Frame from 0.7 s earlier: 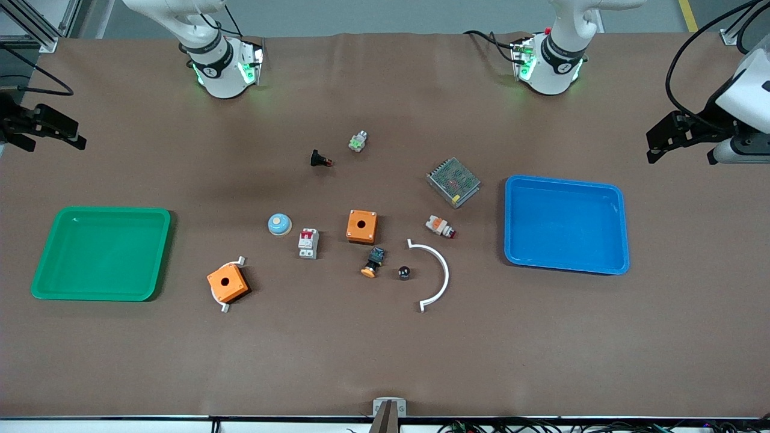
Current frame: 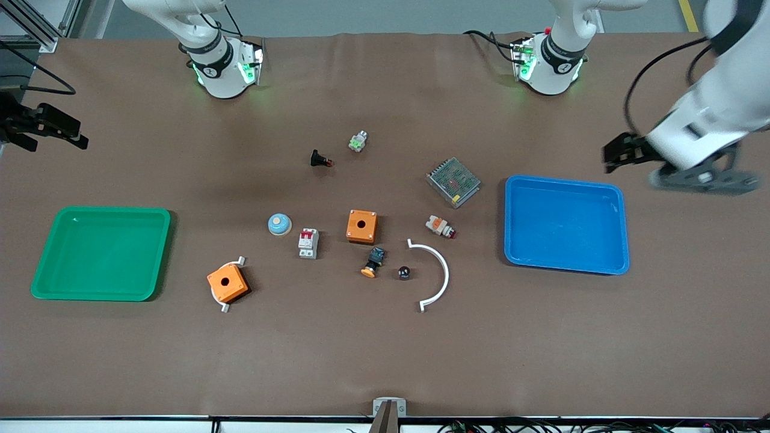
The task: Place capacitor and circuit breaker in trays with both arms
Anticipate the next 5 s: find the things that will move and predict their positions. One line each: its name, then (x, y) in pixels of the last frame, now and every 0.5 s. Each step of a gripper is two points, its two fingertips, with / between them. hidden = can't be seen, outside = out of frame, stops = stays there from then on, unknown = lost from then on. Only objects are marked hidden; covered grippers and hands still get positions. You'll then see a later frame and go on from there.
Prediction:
white and red circuit breaker: (308, 243) (308, 243) (308, 243) (308, 243) (308, 243) (308, 243) (301, 245) (240, 247) (155, 245) (123, 244) (130, 242)
small black cylindrical capacitor: (404, 273) (404, 273) (404, 273) hidden hidden hidden hidden hidden (522, 258) (555, 245) (557, 233)
robot's left gripper: (610, 170)/(661, 173) (495, 212)/(536, 220) (409, 250)/(444, 253) (387, 265)/(419, 268) (393, 269)/(420, 272) (396, 273)/(412, 274) (397, 278)/(409, 279) (459, 283)/(472, 282) (540, 260)/(552, 256) (561, 243)/(573, 241) (557, 234)/(568, 233)
robot's right gripper: (39, 148)/(86, 145) (103, 179)/(148, 173) (185, 215)/(222, 215) (256, 237)/(286, 239) (285, 248)/(313, 249) (298, 245)/(322, 246) (298, 246)/(312, 247) (244, 246)/(259, 246) (138, 247)/(155, 245) (106, 242)/(121, 239) (119, 244)/(133, 241)

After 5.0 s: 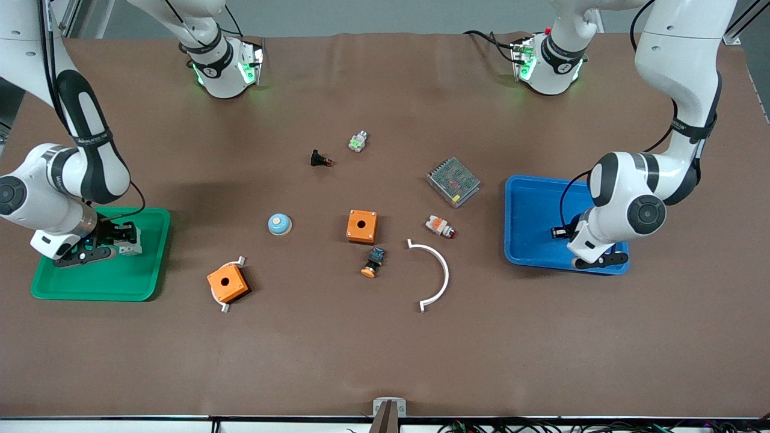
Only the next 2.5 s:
robot's left gripper: (557, 235)/(569, 233) (554, 233)/(566, 232) (544, 242)/(578, 241) (563, 250)/(604, 250) (614, 226)/(662, 224) (651, 198)/(701, 198)
robot's right gripper: (119, 243)/(133, 240) (110, 250)/(135, 244) (94, 252)/(129, 243) (83, 236)/(123, 231) (65, 195)/(110, 191) (59, 171)/(105, 168)

